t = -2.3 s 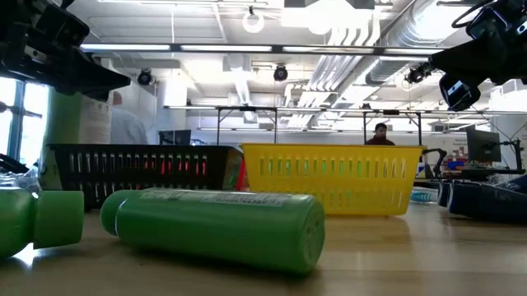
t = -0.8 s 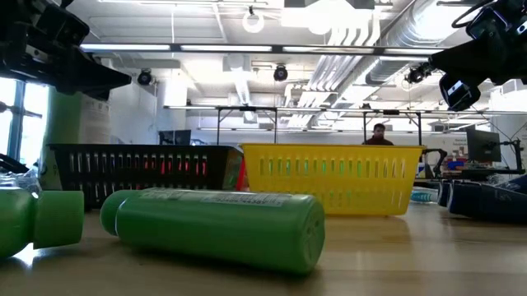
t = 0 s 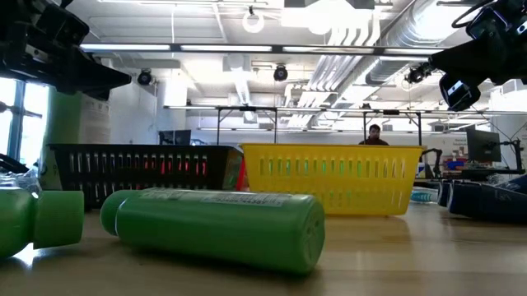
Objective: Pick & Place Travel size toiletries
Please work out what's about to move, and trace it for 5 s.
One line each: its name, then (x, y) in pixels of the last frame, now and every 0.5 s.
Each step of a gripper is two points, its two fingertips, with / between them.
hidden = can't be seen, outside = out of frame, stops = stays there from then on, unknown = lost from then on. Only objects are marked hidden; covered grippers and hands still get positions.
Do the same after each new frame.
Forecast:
robot's right gripper: (431, 61)/(431, 61) (431, 61)/(431, 61) (431, 61)/(431, 61) (431, 61)/(431, 61) (431, 61)/(431, 61) (431, 61)/(431, 61) (431, 61)/(431, 61) (431, 61)/(431, 61) (431, 58)/(431, 59) (432, 39)/(432, 39) (422, 28)/(422, 28)

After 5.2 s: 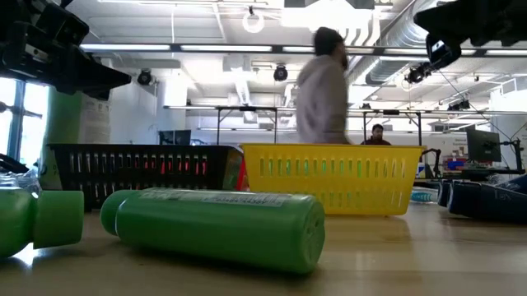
robot's right gripper: (414, 19)/(414, 19) (374, 8)/(374, 8) (346, 21)/(346, 21) (339, 56)/(339, 57) (351, 95)/(351, 95) (346, 103)/(346, 103) (345, 102)/(345, 102) (345, 102)/(345, 103) (341, 98)/(353, 103) (339, 98)/(355, 104) (343, 129)/(362, 133)

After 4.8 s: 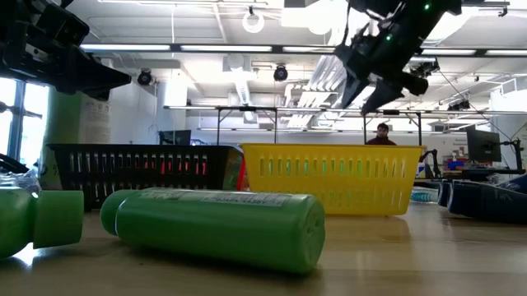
robot's right gripper: (343, 109)/(362, 115) (358, 158)/(379, 158) (378, 177)/(401, 176) (369, 181)/(391, 182) (368, 180)/(390, 180) (371, 188)/(393, 189) (381, 191)/(404, 190) (382, 190)/(398, 190) (386, 190)/(393, 190) (386, 190)/(392, 190) (386, 186)/(391, 186)

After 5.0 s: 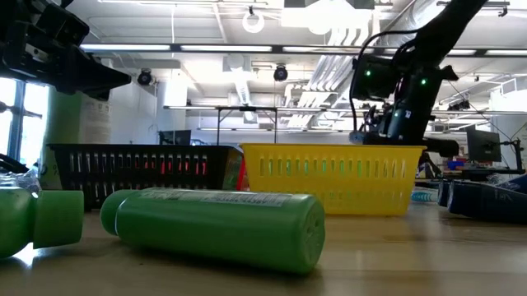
packaged toothbrush: hidden (370, 149) (347, 123) (324, 98) (323, 97) (318, 91) (314, 85) (307, 72) (290, 67) (264, 67) (241, 67)
robot's left gripper: (129, 81)/(129, 81) (129, 81)/(128, 81) (129, 80)/(129, 80) (136, 70)/(135, 69) (140, 65)/(132, 54) (146, 47)/(137, 32) (171, 59)/(165, 45) (204, 52)/(202, 38) (219, 59)/(222, 47) (221, 59)/(221, 45) (227, 64)/(226, 52)
robot's right gripper: (386, 186)/(391, 186) (374, 154)/(374, 154) (345, 127)/(345, 127) (326, 106)/(326, 106) (324, 104)/(324, 104) (318, 96)/(318, 96) (316, 93)/(316, 93) (309, 80)/(310, 80) (289, 78)/(289, 78) (263, 72)/(263, 72) (235, 78)/(235, 78)

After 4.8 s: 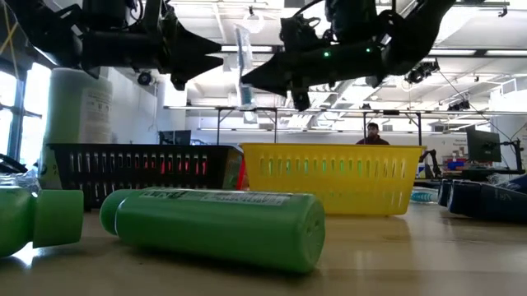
packaged toothbrush: (245, 67) (236, 66) (236, 72) (236, 72) (236, 74) (236, 76) (236, 84) (214, 101) (206, 123) (202, 158) (198, 174)
robot's left gripper: (224, 62)/(222, 50) (237, 62)/(236, 49) (243, 62)/(242, 49) (243, 59)/(242, 54) (242, 61)/(242, 58) (242, 62)/(242, 60) (247, 73)/(247, 71) (229, 90)/(228, 87) (217, 130)/(217, 129) (215, 141)/(217, 137) (233, 120)/(235, 112)
robot's right gripper: (243, 78)/(243, 78) (235, 80)/(235, 80) (236, 86)/(236, 86) (237, 86)/(237, 86) (236, 86)/(236, 87) (237, 87)/(240, 92) (284, 70)/(287, 77) (313, 62)/(315, 66) (316, 67)/(318, 71) stops

